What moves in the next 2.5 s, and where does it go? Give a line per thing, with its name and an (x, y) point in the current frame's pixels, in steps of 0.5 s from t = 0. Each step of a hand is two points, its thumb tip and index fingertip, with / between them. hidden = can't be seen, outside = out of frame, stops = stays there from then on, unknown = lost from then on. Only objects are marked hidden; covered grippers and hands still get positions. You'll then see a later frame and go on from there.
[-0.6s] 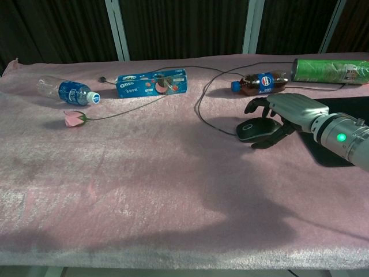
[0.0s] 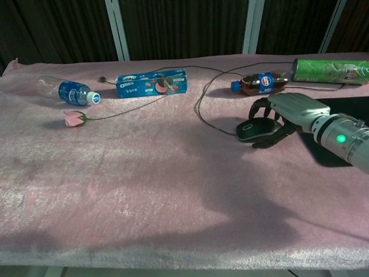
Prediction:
black wired computer mouse: (259, 130) (274, 121) (337, 103) (366, 121) stops
five-fingered robot hand: (253, 145)/(251, 119) (265, 133)/(270, 111) (334, 118)/(336, 95) outside outside outside

